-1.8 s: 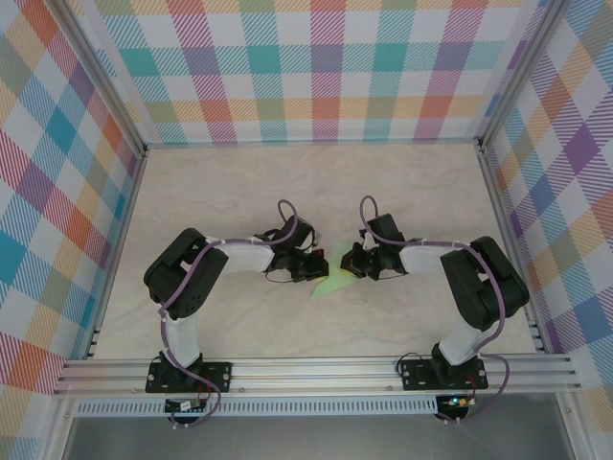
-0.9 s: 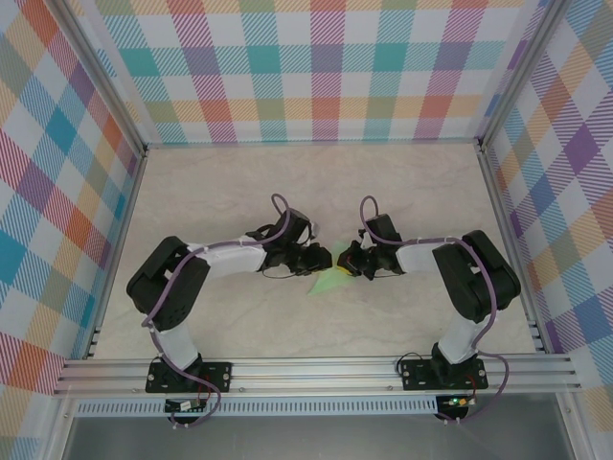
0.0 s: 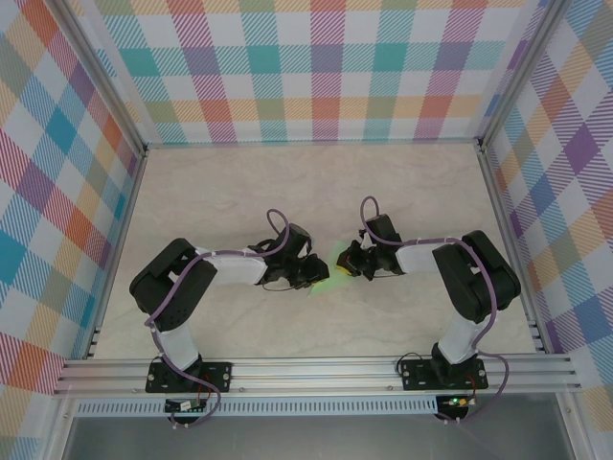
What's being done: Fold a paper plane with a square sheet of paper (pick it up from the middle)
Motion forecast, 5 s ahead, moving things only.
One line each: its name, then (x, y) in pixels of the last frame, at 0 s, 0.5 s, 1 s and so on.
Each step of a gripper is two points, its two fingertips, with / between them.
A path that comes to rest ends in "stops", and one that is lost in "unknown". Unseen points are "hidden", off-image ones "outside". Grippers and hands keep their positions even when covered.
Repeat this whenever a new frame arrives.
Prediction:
robot's left gripper: (324, 279)/(328, 277) (322, 281)/(326, 279) (326, 283)/(329, 281) (320, 285)/(324, 283) (320, 285)/(324, 284) (325, 276)/(330, 274) (325, 279)/(330, 278) (322, 283)/(326, 281) (321, 285)/(323, 284) (320, 289)/(321, 289) (318, 290)/(318, 290)

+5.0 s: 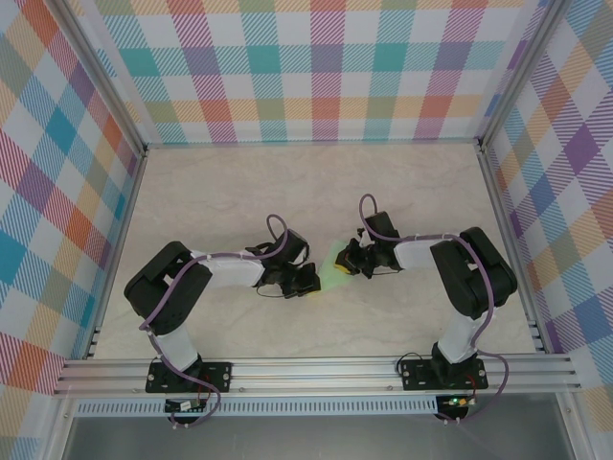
robot's right gripper: (336, 267)/(336, 267) (336, 267)/(336, 267) (336, 266)/(336, 266) (336, 266)/(336, 266) (336, 266)/(336, 266) (337, 260)/(338, 260) (320, 274)/(320, 275) (320, 279)/(320, 279) (320, 279)/(320, 279) (319, 279)/(319, 279) (334, 263)/(334, 263)

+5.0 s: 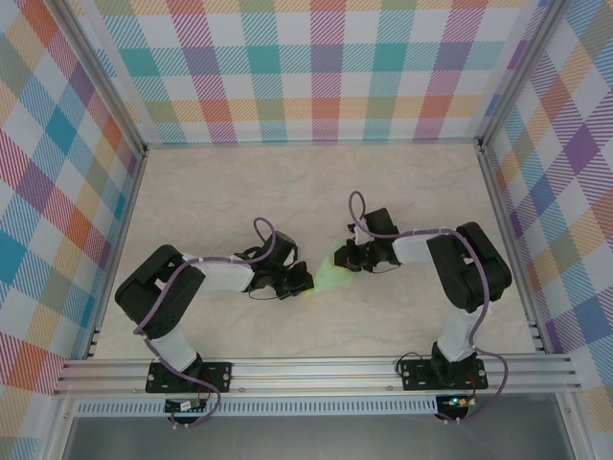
light green folded paper: (335, 266) (335, 266) (335, 266) (335, 267) (334, 267) (333, 267) (333, 267) (331, 265) (325, 251) (321, 234) (320, 232)
robot's left gripper: (311, 288)/(311, 288) (311, 288)/(311, 288) (311, 288)/(311, 288) (311, 288)/(311, 288) (311, 288)/(311, 288) (309, 274)/(318, 270) (298, 263)/(313, 256) (288, 268)/(308, 258) (281, 264)/(303, 248) (301, 252)/(313, 237) (310, 239)/(312, 235)
robot's right gripper: (334, 263)/(334, 263) (349, 250)/(350, 250) (318, 273)/(319, 273) (328, 269)/(329, 269) (359, 246)/(360, 246) (348, 254)/(358, 262) (335, 265)/(344, 273) (327, 264)/(334, 270) (326, 260)/(327, 260) (319, 228)/(320, 229) (317, 227)/(318, 229)

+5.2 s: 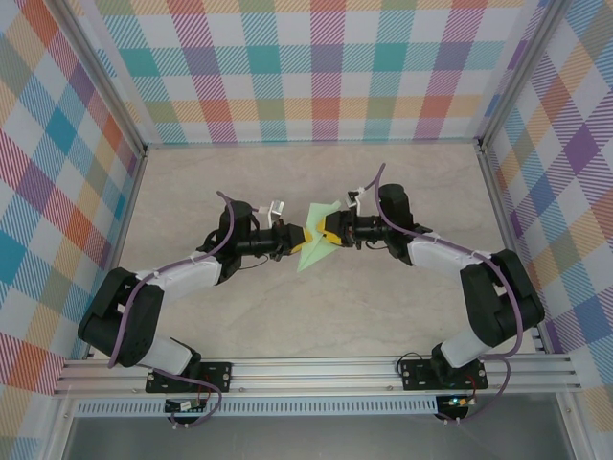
light green folded paper: (320, 233) (310, 236) hidden (270, 255) (270, 255) (273, 258) (285, 266) (289, 267) stops
robot's left gripper: (311, 238)/(311, 237) (288, 237)/(289, 237) (262, 250)/(262, 250) (268, 250)/(294, 248) (216, 265)/(243, 247) (214, 265)/(239, 244) (221, 264)/(245, 243) (234, 269)/(256, 249) (260, 278)/(276, 261) (273, 284)/(286, 271) (277, 281)/(287, 271)
robot's right gripper: (318, 227)/(320, 232) (340, 232)/(361, 244) (358, 249)/(384, 262) (350, 259)/(378, 269) (276, 263)/(290, 265) (269, 271)/(282, 271) (294, 280)/(306, 276) (288, 271)/(300, 271) (295, 271)/(305, 274) stops

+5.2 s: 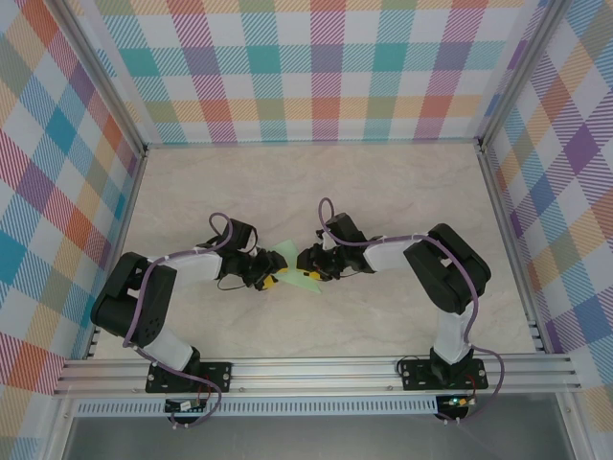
robot's left gripper: (278, 280)/(288, 270) (286, 270)/(287, 269) (290, 266)/(290, 266) (290, 265)/(290, 265) (290, 265)/(290, 265) (275, 261)/(284, 250) (264, 261)/(276, 249) (265, 266)/(276, 254) (272, 263)/(281, 254) (278, 263)/(285, 257) (282, 263)/(286, 259)
robot's right gripper: (297, 268)/(306, 273) (298, 266)/(310, 270) (299, 271)/(312, 264) (293, 283)/(301, 270) (291, 275)/(295, 267) (291, 270)/(291, 269) (291, 268)/(291, 268) stops

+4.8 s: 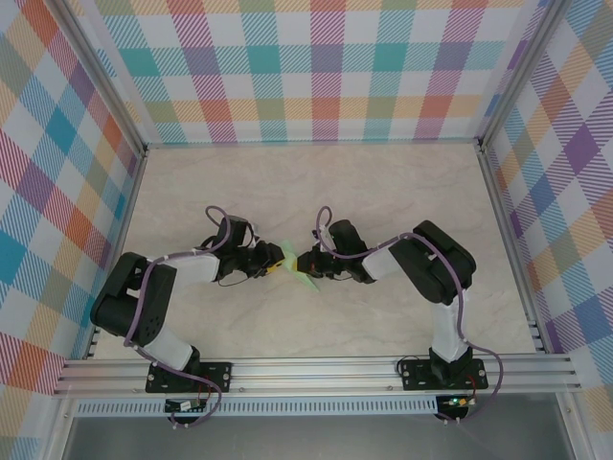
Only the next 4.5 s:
robot's right gripper: (294, 267)/(294, 267) (295, 268)/(295, 268) (295, 268)/(295, 268) (295, 268)/(295, 268) (296, 269)/(300, 271) (303, 277)/(303, 277) (305, 277)/(307, 278) (309, 279)/(311, 279) (298, 275)/(302, 276) (304, 283)/(307, 283)

